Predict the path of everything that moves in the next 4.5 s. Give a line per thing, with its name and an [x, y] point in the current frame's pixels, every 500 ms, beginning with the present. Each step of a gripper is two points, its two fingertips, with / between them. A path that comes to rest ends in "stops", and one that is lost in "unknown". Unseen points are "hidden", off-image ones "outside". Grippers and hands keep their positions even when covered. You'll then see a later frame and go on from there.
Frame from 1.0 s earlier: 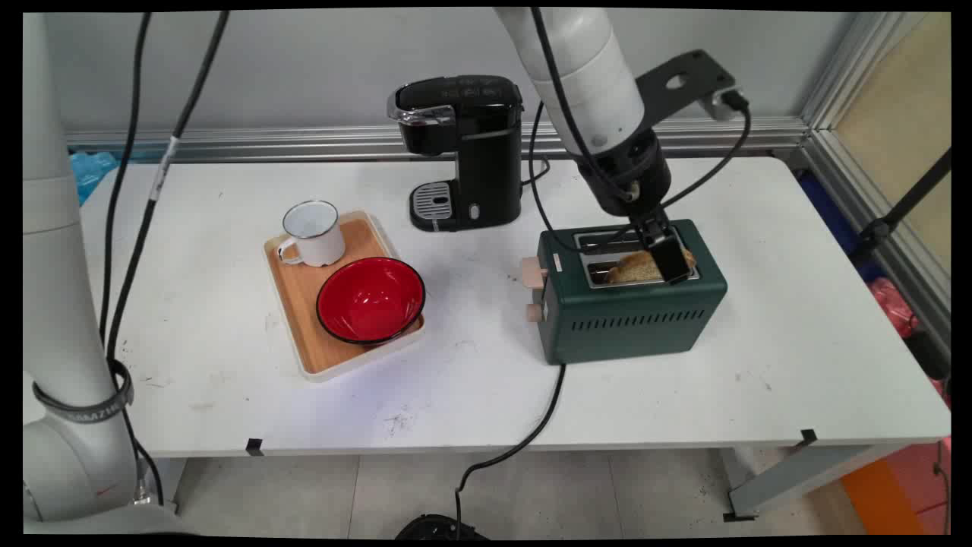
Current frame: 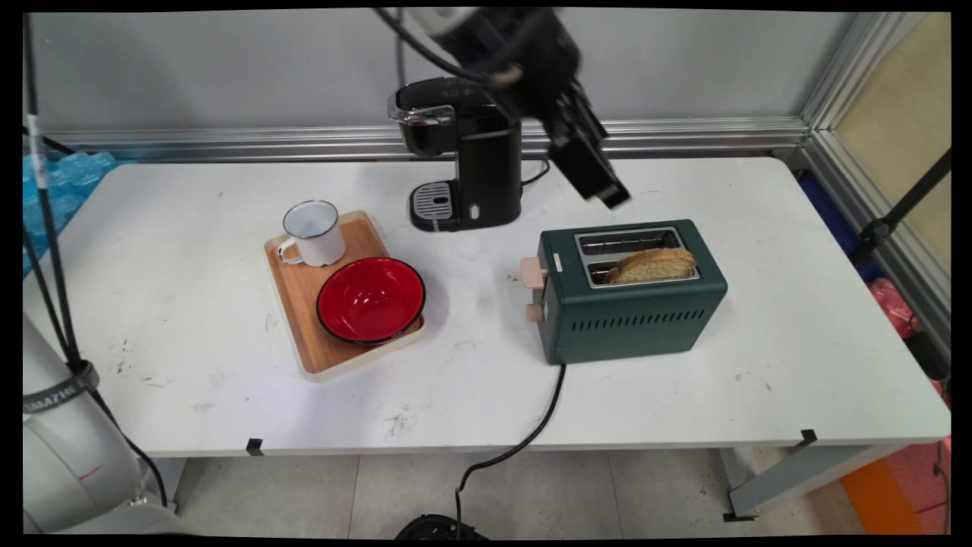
pink toaster lever: [532, 272] [532, 272] [532, 272] [532, 272] [532, 272] [532, 276] [533, 279] [533, 284] [532, 292] [532, 296]
robot gripper: [621, 202]/[601, 138] [513, 206]/[505, 144] [433, 219]/[432, 157] [458, 253]/[449, 193] [494, 272]/[483, 214] [511, 271]/[503, 234] [527, 271]/[522, 254] [536, 274]/[533, 268] [536, 282]/[533, 276] [536, 287]/[533, 281]

